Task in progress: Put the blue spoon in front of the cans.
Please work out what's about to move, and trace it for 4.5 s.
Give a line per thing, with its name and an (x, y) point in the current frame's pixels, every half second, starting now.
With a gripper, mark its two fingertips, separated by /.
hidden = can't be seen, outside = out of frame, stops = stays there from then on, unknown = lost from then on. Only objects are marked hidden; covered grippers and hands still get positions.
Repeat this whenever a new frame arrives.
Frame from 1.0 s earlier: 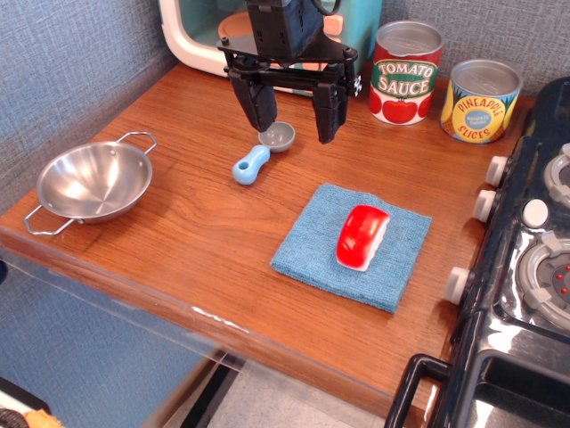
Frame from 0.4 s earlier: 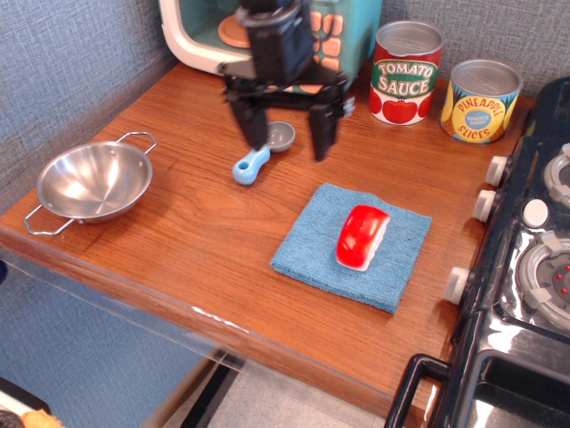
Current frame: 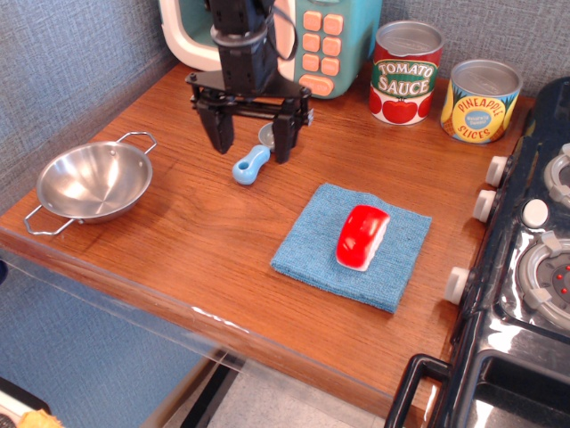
blue-handled spoon with gray scoop: (264, 152) (264, 152) (264, 152) (263, 147) (329, 113) (373, 136) (418, 159) stops
black robot gripper: (224, 152)/(281, 162) (224, 159)/(278, 171) (232, 167)/(270, 177) (244, 162)/(271, 168) (313, 131)/(340, 136) (354, 155)/(384, 160) (396, 179)/(428, 185) (383, 170)/(448, 180) (361, 91)/(436, 97) (309, 92)/(381, 102)

